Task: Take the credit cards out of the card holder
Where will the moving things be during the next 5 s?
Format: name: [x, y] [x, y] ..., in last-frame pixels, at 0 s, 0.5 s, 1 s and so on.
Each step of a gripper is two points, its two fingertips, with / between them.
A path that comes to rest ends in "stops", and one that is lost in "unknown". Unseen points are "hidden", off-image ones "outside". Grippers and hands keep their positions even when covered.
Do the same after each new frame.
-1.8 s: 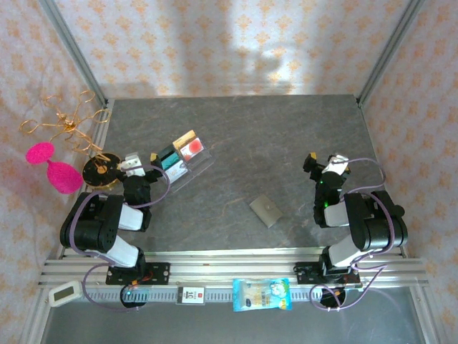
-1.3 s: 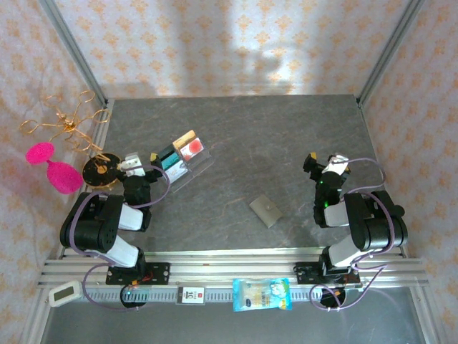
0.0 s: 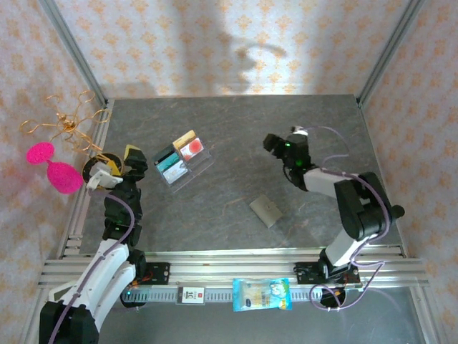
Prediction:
clear acrylic card stand with cards: [184, 161] [184, 161] [184, 161] [184, 160] [196, 159] [217, 159] [229, 163] stops
grey card holder wallet: [266, 211] [266, 211] [266, 211] [266, 211] [266, 211] [266, 211] [266, 211] [266, 211] [265, 210] [261, 210] [255, 210]
robot's left gripper: [111, 161]/[129, 146] [132, 157]/[145, 149] [148, 160]/[160, 154] [150, 161]/[161, 156] [152, 162]/[163, 157] [163, 166]/[174, 162] [168, 171]/[178, 167] [180, 177]/[191, 175] [205, 199]/[217, 200] [205, 201]/[215, 202] [225, 203]/[234, 204]
robot's right gripper: [269, 138]/[285, 145] [216, 150]/[227, 150] [204, 147]/[212, 147] [203, 148]/[207, 148] [219, 150]/[220, 150] [247, 156]/[247, 156] [256, 165]/[257, 166] [254, 162]/[266, 166] [266, 199]/[282, 203] [248, 216]/[261, 218] [256, 202]/[262, 204]

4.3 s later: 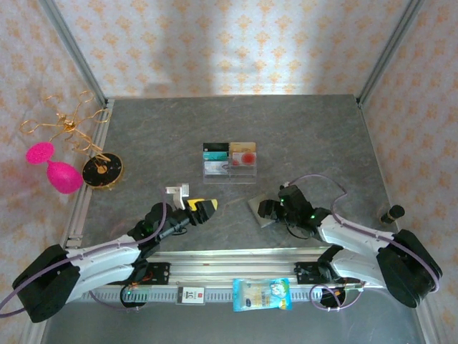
grey card holder wallet: [264, 210] [257, 210] [250, 211] [248, 211] [249, 214] [248, 215] [247, 215] [246, 216] [240, 216] [234, 215] [231, 215]
robot's left gripper: [205, 200]/[216, 201] [211, 208]/[221, 209] [234, 201]/[244, 203] [236, 204]/[247, 207] [237, 213]/[244, 214] [231, 212]/[240, 212] [237, 213]/[247, 214] [239, 214]/[239, 214] [232, 213]/[232, 213] [224, 212]/[224, 212] [223, 213]/[223, 213]
robot's right gripper: [261, 208]/[276, 212] [246, 209]/[255, 210] [260, 205]/[265, 206] [258, 205]/[262, 207] [253, 204]/[256, 205] [255, 200]/[262, 202] [253, 211]/[258, 213] [252, 209]/[256, 211] [232, 196]/[243, 197] [231, 209]/[243, 208] [234, 207]/[234, 207]

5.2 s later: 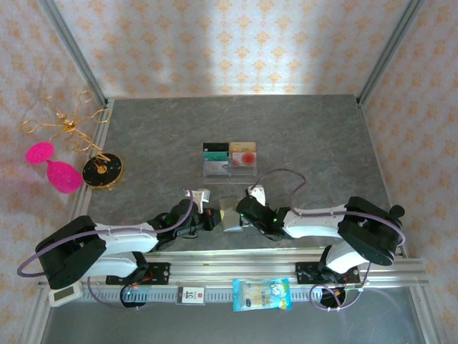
grey card holder wallet: [230, 215] [228, 216] [223, 217] [220, 218] [222, 219] stops
robot's left gripper: [222, 213]/[222, 213] [211, 209]/[221, 209] [195, 198]/[207, 198] [201, 206]/[210, 206] [206, 210]/[214, 210] [216, 206]/[223, 206] [201, 207]/[210, 207] [196, 211]/[204, 210] [194, 201]/[205, 200] [181, 196]/[194, 195] [180, 200]/[193, 198]
robot's right gripper: [246, 209]/[246, 209] [250, 207]/[250, 207] [224, 199]/[224, 199] [247, 205]/[247, 205] [255, 207]/[264, 209] [231, 198]/[235, 198] [237, 216]/[239, 216] [238, 214]/[240, 214] [226, 212]/[238, 210] [210, 211]/[230, 207] [212, 215]/[232, 210]

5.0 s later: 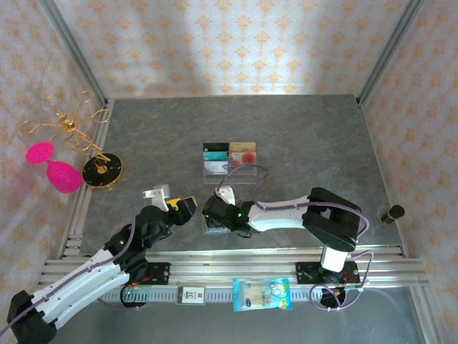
robot's left gripper: [180, 200]/[193, 198] [180, 200]/[193, 198] [182, 202]/[193, 201] [185, 208]/[196, 207] [182, 202]/[194, 200] [184, 203]/[194, 202] [198, 212]/[202, 212] [207, 216]/[207, 216] stops
robot's right gripper: [212, 215]/[232, 210] [208, 216]/[229, 211] [211, 216]/[226, 212] [209, 217]/[227, 212] [207, 219]/[225, 214] [212, 217]/[220, 215] [216, 217]/[218, 216] [219, 217]/[224, 215] [248, 216]/[259, 215] [215, 216]/[220, 215] [221, 224]/[225, 224]

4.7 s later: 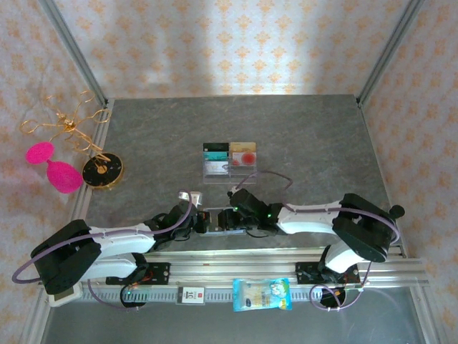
black credit card: [217, 221] [217, 221] [218, 220] [221, 220] [223, 220] [223, 220] [228, 219] [225, 220] stops
robot's left gripper: [209, 215]/[209, 215] [209, 215]/[209, 215] [209, 216]/[209, 216] [212, 215]/[212, 216] [215, 219]/[215, 219] [216, 219]/[216, 219] [216, 219]/[216, 219] [217, 212]/[217, 212] [218, 217]/[218, 217] stops
robot's right gripper: [219, 220]/[223, 220] [221, 223]/[224, 223] [227, 223]/[227, 223] [232, 223]/[232, 223] [232, 222]/[234, 222] [231, 222]/[234, 223] [237, 221]/[237, 221] [238, 218]/[243, 219] [231, 216]/[236, 216] [227, 209]/[232, 210] [233, 210]/[238, 210]

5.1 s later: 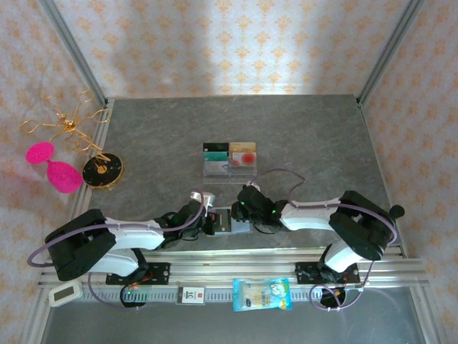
black credit card: [223, 221] [223, 220] [223, 220] [224, 219] [228, 219] [230, 220] [231, 221] [237, 219] [239, 219] [236, 221] [233, 222]
robot's right gripper: [235, 210]/[240, 211] [232, 209]/[237, 209] [227, 216]/[231, 216] [230, 214]/[230, 214] [237, 215]/[237, 215] [237, 216]/[241, 216] [235, 217]/[239, 217] [243, 216]/[243, 216] [246, 216]/[246, 216] [238, 217]/[238, 217] [235, 217]/[239, 218]

